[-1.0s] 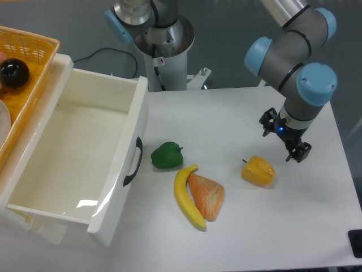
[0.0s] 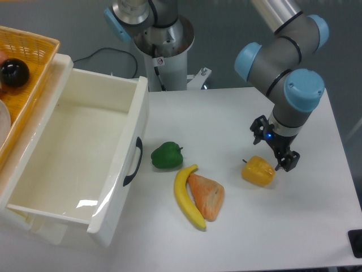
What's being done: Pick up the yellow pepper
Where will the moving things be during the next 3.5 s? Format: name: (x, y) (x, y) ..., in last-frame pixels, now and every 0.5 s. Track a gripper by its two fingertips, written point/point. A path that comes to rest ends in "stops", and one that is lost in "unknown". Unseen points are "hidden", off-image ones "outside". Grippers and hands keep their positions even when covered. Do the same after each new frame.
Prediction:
yellow bell pepper: (259, 171) (259, 171) (259, 171) (259, 171) (259, 171) (257, 171) (258, 172) (268, 171)
gripper: (276, 167)/(256, 143) (277, 173)/(259, 148) (269, 177)/(264, 150) (267, 181)/(263, 156) (264, 181)/(260, 156) (260, 181)/(257, 160) (260, 176)/(258, 166) (273, 174)/(267, 164)

